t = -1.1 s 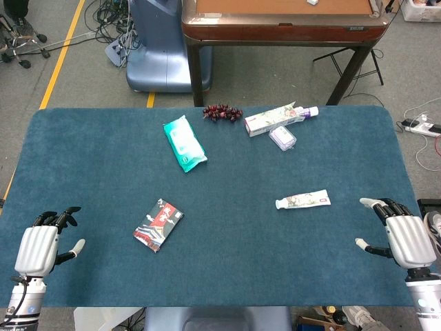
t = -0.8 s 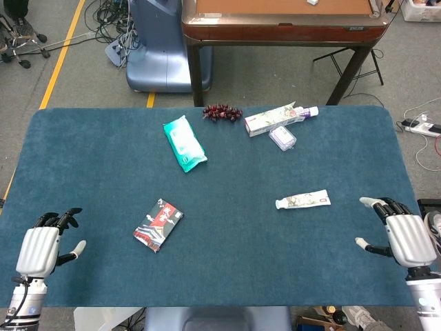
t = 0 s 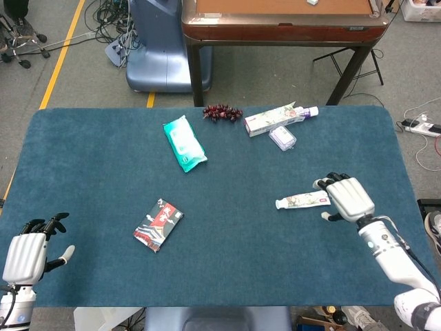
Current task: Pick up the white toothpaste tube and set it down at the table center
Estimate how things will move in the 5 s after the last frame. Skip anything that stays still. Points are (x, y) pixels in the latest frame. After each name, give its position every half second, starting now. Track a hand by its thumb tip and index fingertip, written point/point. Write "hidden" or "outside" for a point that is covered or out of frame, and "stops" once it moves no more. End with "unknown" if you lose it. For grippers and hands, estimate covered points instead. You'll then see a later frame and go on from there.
white floral toothpaste tube: (303, 200) (303, 200) (303, 200) (303, 200) (304, 201) (302, 203) (294, 203) (288, 208) (282, 216) (272, 220) (260, 220)
left robot hand: (72, 247)/(68, 214) (70, 248)/(65, 216) (68, 248)/(63, 216) (66, 249)/(60, 216) (65, 250)/(59, 217) (68, 248)/(63, 215) (74, 244)/(71, 211) (76, 243)/(75, 209) (83, 242)/(84, 208) (103, 241)/(111, 208) (130, 241)/(150, 212)
right robot hand: (322, 214)/(314, 185) (309, 210)/(300, 183) (296, 211)/(287, 190) (297, 210)/(292, 193) (298, 210)/(293, 195) (294, 209)/(290, 194) (286, 207)/(282, 191) (280, 211)/(275, 194) (274, 220)/(268, 202) (266, 226)/(256, 210) (254, 227)/(241, 212)

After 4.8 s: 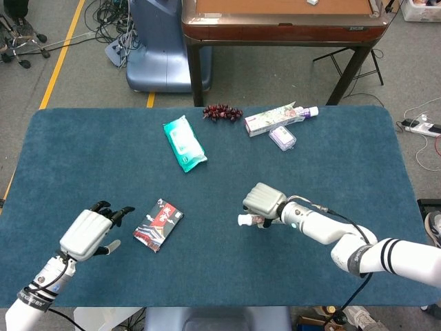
white floral toothpaste tube: (265, 219) (251, 221) (236, 223) (227, 226) (226, 228) (225, 230) (225, 230) (223, 230) (225, 226) (240, 217) (240, 211)
left robot hand: (118, 241)/(134, 209) (147, 241)/(174, 217) (163, 241)/(192, 223) (172, 242)/(201, 232) (175, 240)/(202, 231) (174, 238)/(201, 229) (171, 236)/(198, 226) (169, 234)/(194, 223) (165, 233)/(190, 219) (157, 230)/(183, 211) (154, 229)/(181, 209)
right robot hand: (260, 226)/(247, 212) (245, 228)/(232, 213) (230, 231)/(216, 217) (220, 234)/(206, 219) (220, 236)/(205, 220) (218, 236)/(203, 220) (218, 237)/(203, 220) (218, 237)/(203, 221) (222, 234)/(207, 218) (240, 226)/(225, 209) (243, 217)/(227, 196)

